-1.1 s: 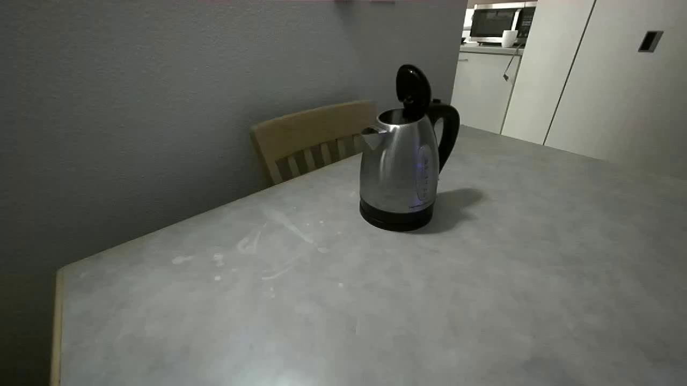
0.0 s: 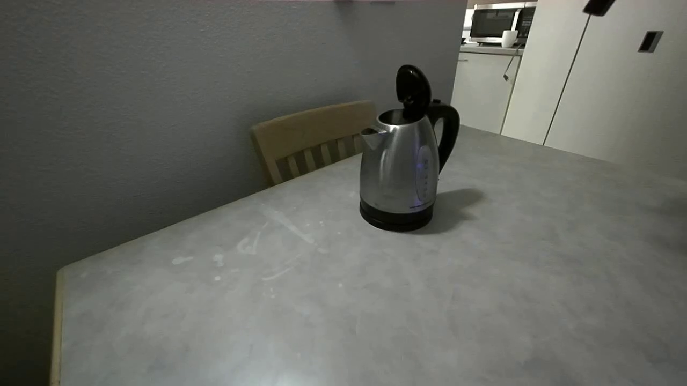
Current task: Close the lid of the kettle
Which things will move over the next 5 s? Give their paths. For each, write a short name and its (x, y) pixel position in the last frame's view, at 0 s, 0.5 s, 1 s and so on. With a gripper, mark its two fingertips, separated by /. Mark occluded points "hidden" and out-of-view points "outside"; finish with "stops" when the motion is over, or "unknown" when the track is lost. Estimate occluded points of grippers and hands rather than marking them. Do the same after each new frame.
black kettle lid: (413, 91) (413, 91) (413, 91) (413, 91) (413, 91) (413, 91) (412, 92) (409, 95) (404, 103) (401, 112) (401, 114)
black robot gripper: (596, 15)/(589, 13) (524, 25)/(520, 24) (461, 35)/(459, 34) (447, 42)/(448, 42) (433, 49)/(436, 50) (419, 60)/(422, 60) (410, 77)/(412, 77) (413, 93)/(415, 91) (400, 98)/(403, 97) (385, 111)/(388, 108) (382, 104)/(386, 103)

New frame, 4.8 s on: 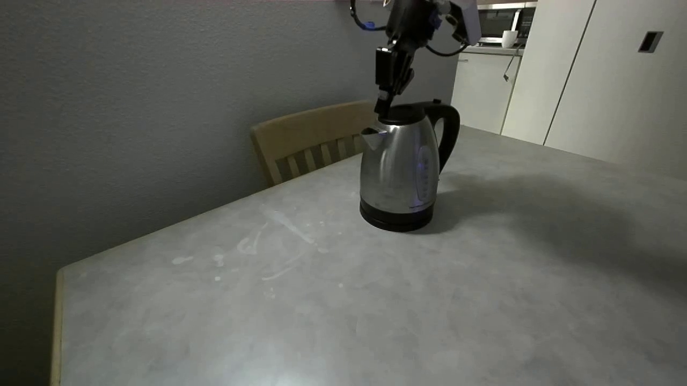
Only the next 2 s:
black robot gripper: (380, 115)/(383, 113) (386, 89)/(390, 88) (392, 64)/(396, 63) (394, 57)/(403, 54) (391, 50)/(405, 46)

